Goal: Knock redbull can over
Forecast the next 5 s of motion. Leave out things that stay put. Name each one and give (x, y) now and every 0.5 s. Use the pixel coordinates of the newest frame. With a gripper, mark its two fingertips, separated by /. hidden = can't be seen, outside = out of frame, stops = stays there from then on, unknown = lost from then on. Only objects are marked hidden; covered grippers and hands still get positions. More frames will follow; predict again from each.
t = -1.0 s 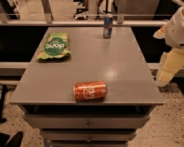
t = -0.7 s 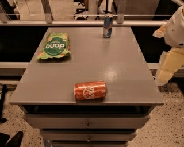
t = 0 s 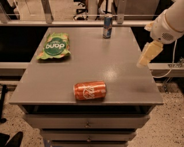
robot gripper with yellow fingers: (140, 66)/(145, 28) (127, 58)/(137, 24) (123, 55)/(135, 21) (121, 52)/(134, 19) (118, 46)/(134, 16) (113, 40)/(131, 14) (107, 37)/(125, 15) (101, 35)/(118, 17) (99, 31)/(111, 19) (102, 28)/(109, 21) (103, 26)/(109, 21)

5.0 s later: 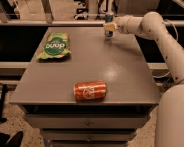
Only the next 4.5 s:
blue and silver Red Bull can: (109, 24) (112, 23) (114, 24) (116, 30) (114, 39) (111, 42) (106, 45) (103, 52) (101, 53) (101, 53)
robot gripper with yellow fingers: (103, 26)/(109, 21) (106, 25)/(112, 19) (109, 27)/(114, 20) (112, 34)/(114, 25) (113, 45)/(112, 34) (110, 48)/(107, 37) (107, 51)/(102, 40) (112, 58)/(97, 35) (116, 60)/(97, 33) (125, 53)/(113, 22)

